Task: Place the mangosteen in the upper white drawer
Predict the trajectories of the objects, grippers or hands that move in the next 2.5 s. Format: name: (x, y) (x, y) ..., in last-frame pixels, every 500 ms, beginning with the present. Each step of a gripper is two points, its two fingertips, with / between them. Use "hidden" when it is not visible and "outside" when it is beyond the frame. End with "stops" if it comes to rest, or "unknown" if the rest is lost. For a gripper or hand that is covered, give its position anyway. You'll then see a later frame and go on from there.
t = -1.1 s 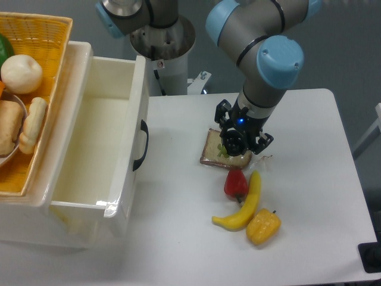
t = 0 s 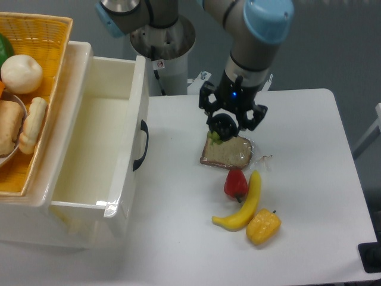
dark mangosteen with green stem: (222, 127) (175, 109) (128, 101) (103, 110) (91, 127) (84, 142)
gripper: (229, 132)/(219, 128) (186, 112)/(175, 109) (129, 103)/(116, 98) (116, 109)/(100, 102) (129, 112)/(91, 94) (134, 109)/(96, 92)

